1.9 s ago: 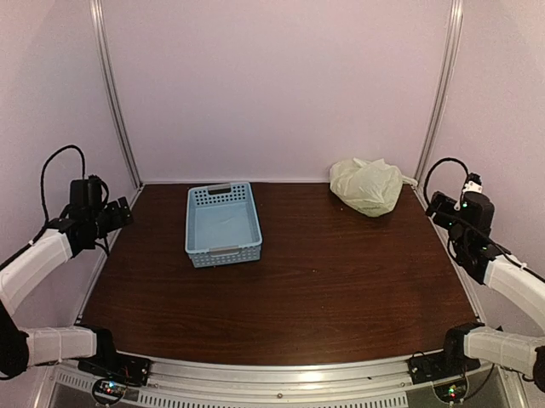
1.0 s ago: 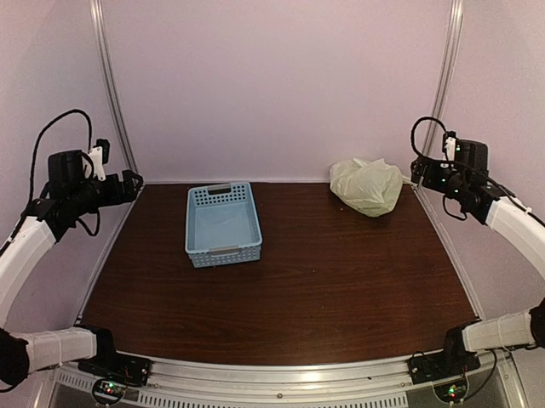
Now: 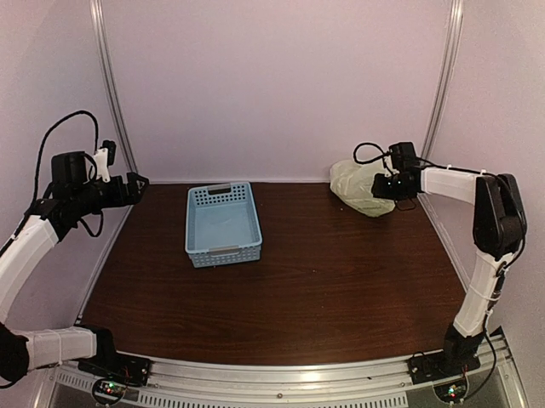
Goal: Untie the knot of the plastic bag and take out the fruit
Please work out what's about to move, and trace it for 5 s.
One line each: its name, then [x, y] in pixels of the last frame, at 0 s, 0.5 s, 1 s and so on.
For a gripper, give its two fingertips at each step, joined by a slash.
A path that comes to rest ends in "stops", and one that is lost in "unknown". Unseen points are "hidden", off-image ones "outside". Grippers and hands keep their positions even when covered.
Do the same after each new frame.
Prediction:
pale green plastic bag: [366, 186] [359, 204] [352, 223] [347, 235] [342, 245] [341, 248] [341, 248] [340, 249] [337, 250] stops
robot's left gripper: [122, 185]/[148, 182] [119, 185]/[146, 182] [114, 185]/[142, 182] [110, 185]/[139, 182] [109, 185]/[138, 182] [110, 186]/[139, 182] [110, 187]/[139, 183] [110, 187]/[139, 183] [111, 187]/[140, 183] [124, 184]/[150, 184] [133, 183]/[157, 184]
robot's right gripper: [374, 190]/[384, 192] [371, 200]/[371, 200] [349, 234]/[349, 234] [327, 283]/[327, 283] [318, 237]/[346, 227] [349, 188]/[382, 185] [347, 212]/[375, 212] [349, 219]/[370, 219] [351, 221]/[351, 221] [334, 201]/[334, 201] [343, 202]/[365, 200]

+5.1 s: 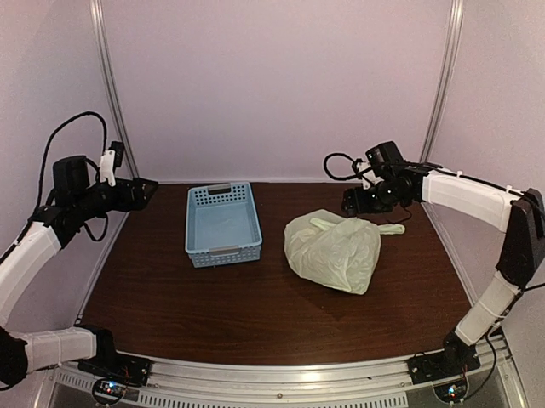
pale green plastic bag: [334, 251] [334, 251] [329, 252] [320, 263] [313, 296] [311, 307] [310, 309] [310, 309] [310, 309] [310, 305] [307, 292]
robot's left gripper: [134, 183]/[158, 185] [134, 185]/[158, 186] [134, 185]/[158, 186] [135, 185]/[159, 187] [158, 188]/[181, 194] [226, 227]/[247, 240] [267, 245]/[288, 258] [280, 258]/[296, 276] [284, 265]/[296, 280] [289, 269]/[289, 269] [281, 253]/[282, 253]
robot's right gripper: [343, 208]/[366, 206] [341, 219]/[361, 219] [345, 224]/[346, 224] [329, 228]/[329, 228] [320, 267]/[320, 267] [315, 274]/[315, 274] [311, 273]/[311, 273] [311, 273]/[311, 273] [311, 272]/[311, 272] [315, 261]/[320, 260] [335, 236]/[359, 231]

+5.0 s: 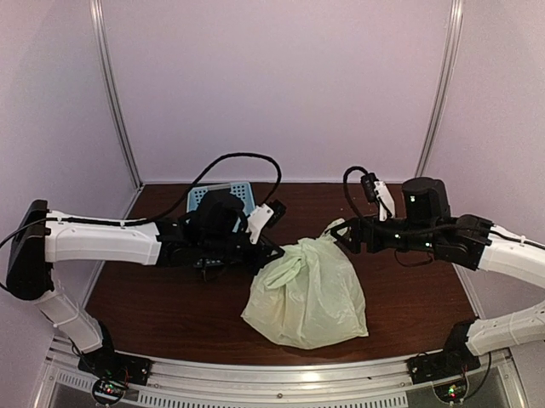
pale green plastic bag: [307, 294] [306, 277] [305, 261] [298, 292] [299, 291] stops
robot's left gripper: [283, 252]/[283, 252] [280, 252]/[280, 252] [278, 236]/[278, 236] [267, 278]/[267, 278] [269, 274]/[269, 274] [269, 273]/[269, 273] [270, 271]/[270, 271] [270, 271]/[270, 271] [259, 249]/[271, 262] [270, 242]/[285, 256] [272, 249]/[286, 262]
robot's right gripper: [331, 232]/[354, 227] [339, 273]/[352, 271] [325, 226]/[325, 226] [340, 277]/[348, 274] [326, 242]/[351, 232] [310, 267]/[334, 251] [298, 276]/[320, 257] [305, 270]/[313, 264] [305, 262]/[305, 262] stops

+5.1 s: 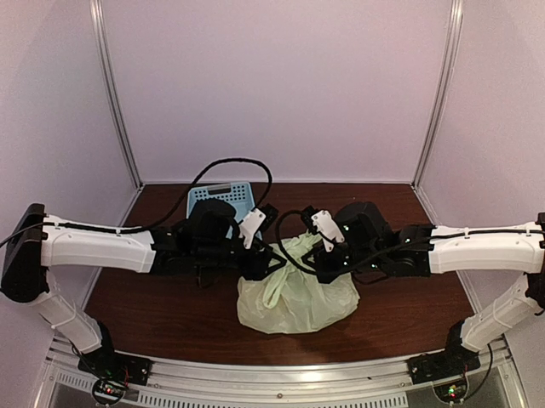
robot's left gripper: [272, 250]/[285, 262] [275, 254]/[281, 259] [277, 256]/[278, 256] [274, 252]/[274, 252] [268, 253]/[268, 253] stops
robot's right gripper: [303, 260]/[303, 260] [302, 260]/[302, 260] [304, 259]/[304, 259] [311, 254]/[311, 254] [313, 257]/[313, 257] [304, 244]/[315, 237] [295, 248]/[308, 239] [292, 253]/[303, 244] [296, 253]/[309, 243] [295, 254]/[306, 246] [296, 252]/[296, 252]

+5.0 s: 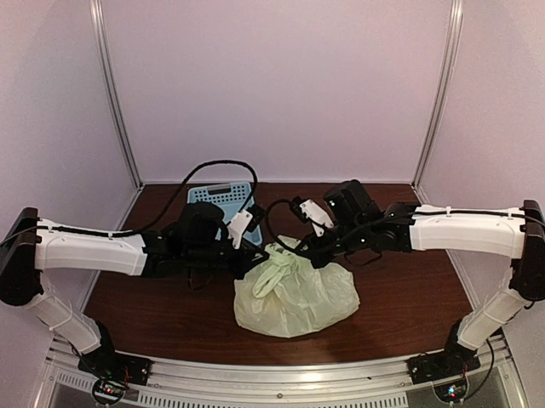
robot's left gripper: [267, 255]/[267, 255] [260, 250]/[261, 250] [254, 248]/[256, 249] [242, 221]/[255, 235] [277, 239]/[284, 250] [276, 240]/[283, 251] [272, 241]/[280, 254] [272, 243]/[280, 257] [277, 248]/[281, 255] [279, 251]/[279, 252] [273, 248]/[273, 249]
robot's right gripper: [296, 252]/[296, 252] [302, 247]/[302, 247] [307, 245]/[307, 245] [304, 244]/[304, 244] [303, 243]/[303, 243] [301, 243]/[301, 243] [300, 243]/[300, 243] [300, 243]/[300, 243] [300, 243]/[300, 243] [300, 243]/[300, 243] [305, 242]/[305, 242]

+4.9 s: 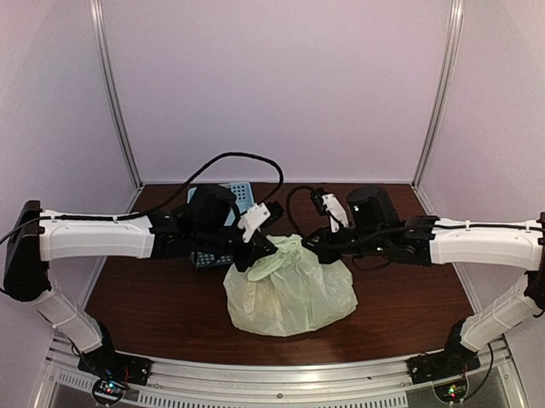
robot's left gripper: [275, 249]/[275, 250] [270, 246]/[270, 246] [270, 246]/[271, 247] [270, 248]/[271, 248] [271, 248]/[271, 248] [270, 247]/[270, 247] [267, 245]/[267, 245] [264, 246]/[264, 247] stops
robot's right gripper: [304, 242]/[304, 242] [306, 241]/[307, 241] [305, 224]/[328, 218] [293, 234]/[310, 226] [289, 243]/[300, 237] [296, 238]/[297, 237] [301, 232]/[301, 232] [307, 232]/[307, 232] [304, 232]/[317, 228] [291, 226]/[308, 219] [289, 232]/[295, 229]

